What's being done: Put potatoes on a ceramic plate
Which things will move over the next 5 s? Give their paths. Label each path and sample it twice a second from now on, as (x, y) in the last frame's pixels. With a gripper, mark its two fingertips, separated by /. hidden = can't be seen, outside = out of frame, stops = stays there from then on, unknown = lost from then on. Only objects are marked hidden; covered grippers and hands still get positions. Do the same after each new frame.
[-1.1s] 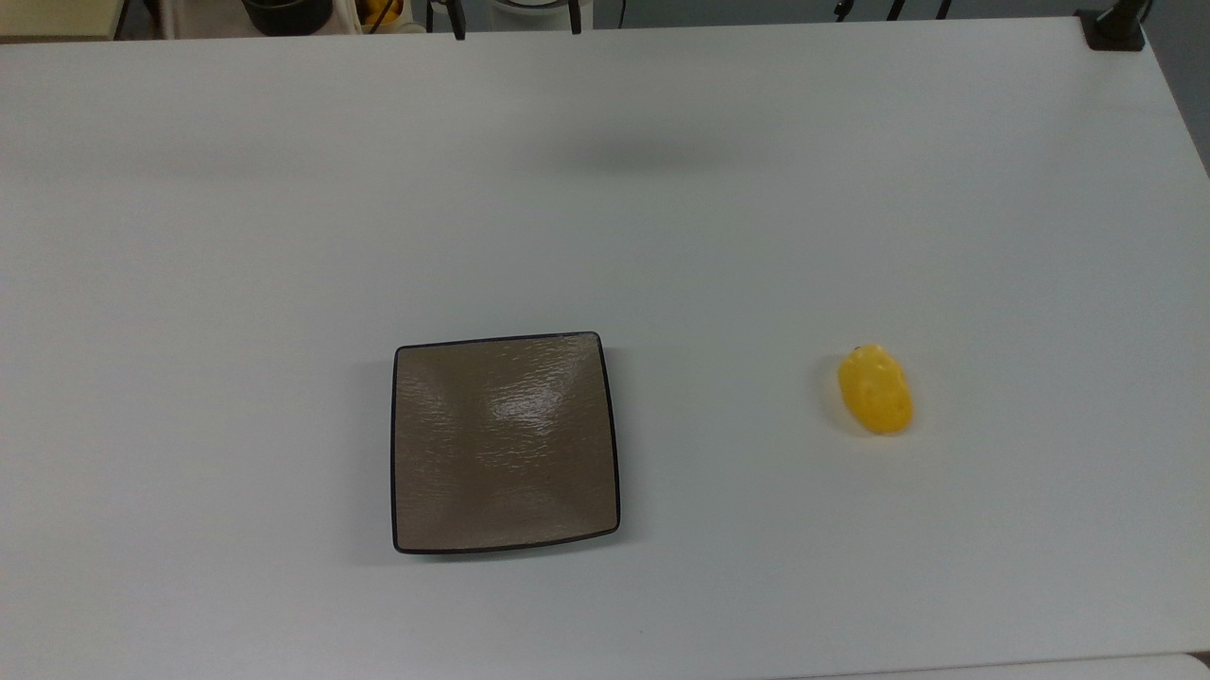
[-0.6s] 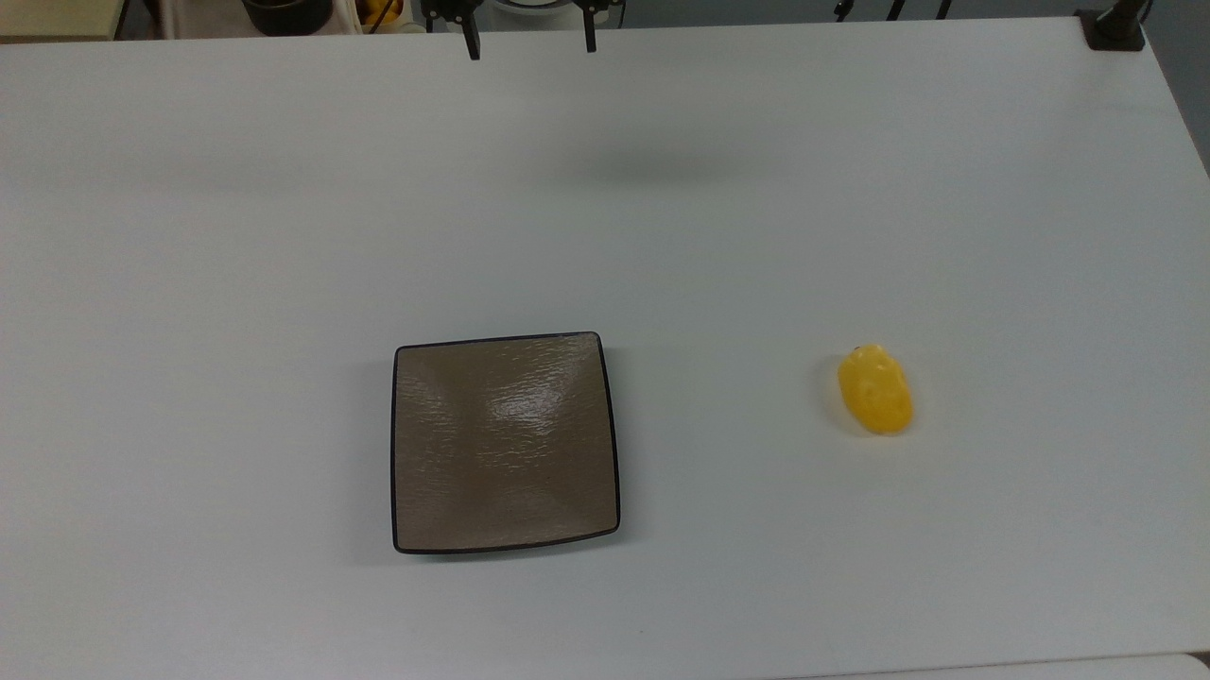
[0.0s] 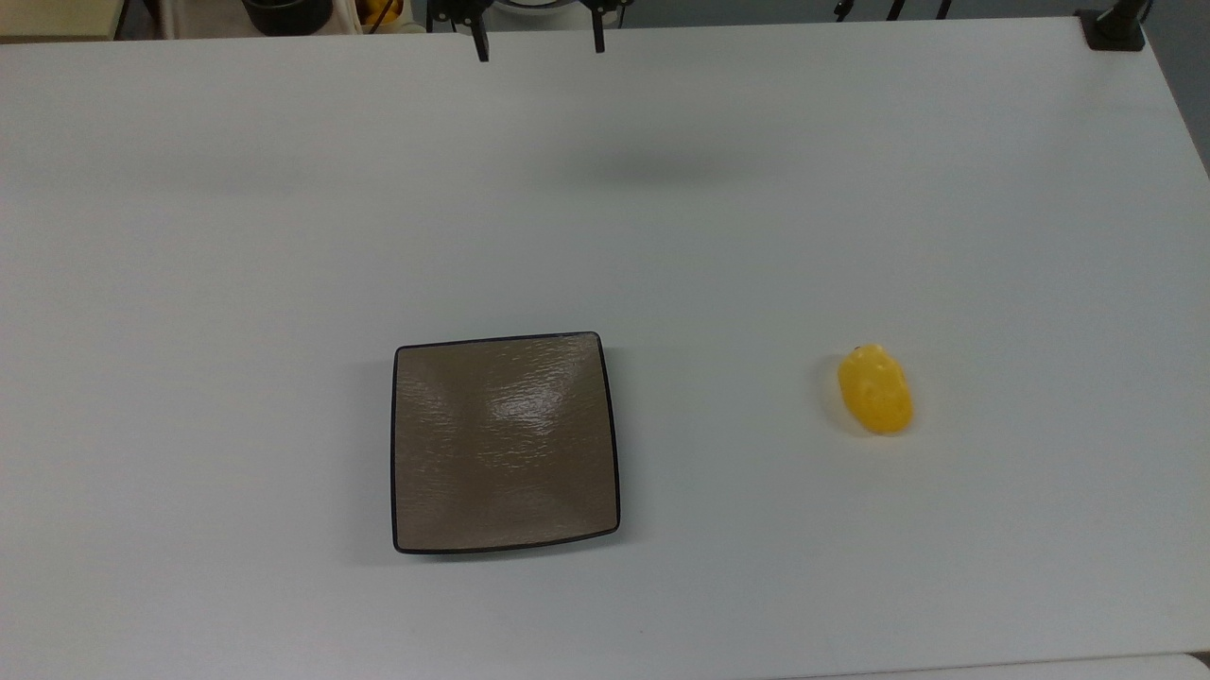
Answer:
yellow potato: (875, 389) (875, 389) (875, 389) (875, 389) (875, 389) (875, 389) (875, 389) (875, 390) (878, 391) (867, 364) (773, 278)
gripper: (492, 56)/(596, 48) (560, 99)/(665, 86) (689, 140)/(799, 122) (787, 235)/(895, 225) (831, 314)/(929, 304) (844, 355)/(935, 345) (841, 376)/(927, 366) (829, 390)/(909, 380) (843, 398)/(897, 391) (837, 383)/(899, 378) (739, 276)/(809, 267)

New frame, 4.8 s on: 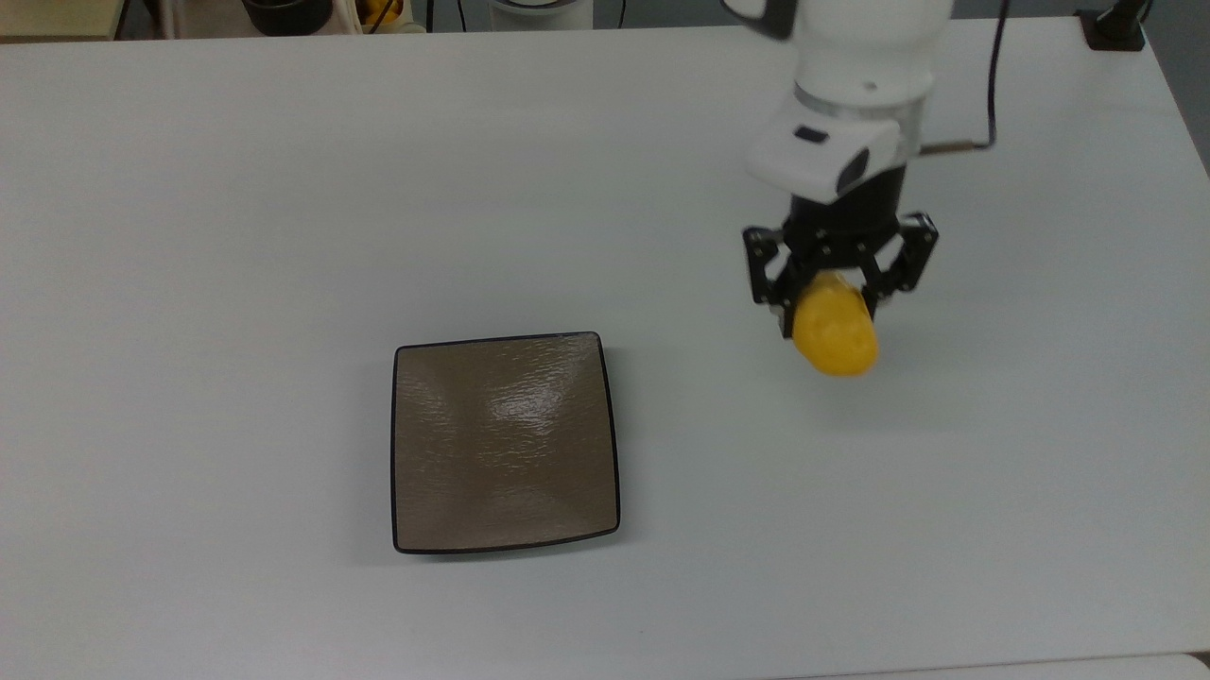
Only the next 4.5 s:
yellow potato: (834, 323) (698, 224) (584, 268) (531, 349) (521, 424) (519, 445) stops
gripper: (792, 335)/(860, 329) (652, 230)/(722, 216) (520, 256)/(587, 238) (489, 369)/(554, 355) (486, 433)/(547, 423) (480, 451)/(557, 442) (460, 431)/(556, 420) (431, 239)/(542, 229) (436, 22)/(546, 15) (444, 12)/(549, 10)

